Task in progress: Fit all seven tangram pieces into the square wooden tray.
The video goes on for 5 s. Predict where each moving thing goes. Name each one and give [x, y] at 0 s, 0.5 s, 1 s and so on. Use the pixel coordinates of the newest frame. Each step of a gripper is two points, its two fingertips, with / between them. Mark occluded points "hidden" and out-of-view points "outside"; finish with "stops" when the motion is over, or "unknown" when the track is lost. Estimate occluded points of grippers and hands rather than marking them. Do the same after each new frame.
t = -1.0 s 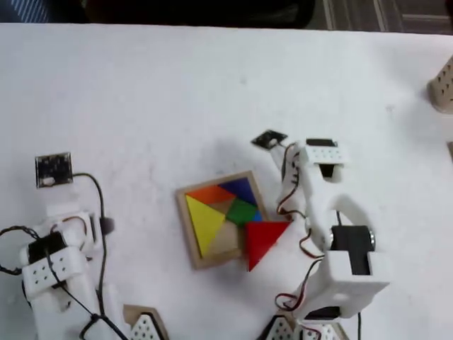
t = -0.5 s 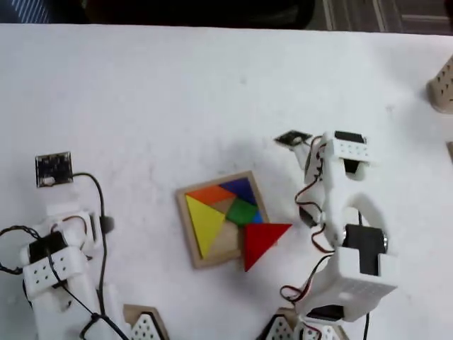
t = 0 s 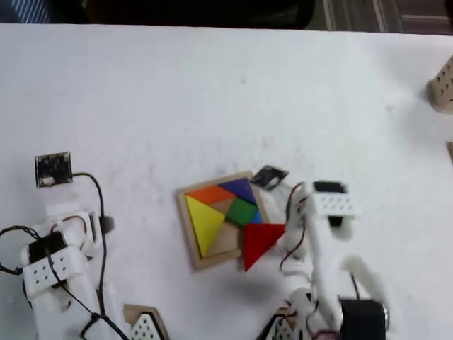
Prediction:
red triangle tangram piece: [261, 239] [256, 237] hidden [243, 228] [241, 232] [233, 235] stops
left gripper: [76, 221]/[85, 220] [76, 221]/[85, 220] [76, 221]/[85, 220] [76, 221]/[85, 220] [76, 221]/[85, 220] [76, 221]/[85, 220] [76, 221]/[85, 220] [82, 222]/[91, 222] [89, 227]/[98, 227] [95, 231]/[103, 232] [96, 232]/[104, 233]
right gripper: [286, 251]/[292, 247] [258, 253]/[265, 248] [246, 246]/[253, 241] [270, 220]/[276, 216] [262, 225]/[268, 221] [253, 228]/[260, 224] [250, 240]/[257, 236] [271, 227]/[277, 222] [286, 231]/[293, 227] [295, 240]/[302, 237] [293, 242]/[300, 239]

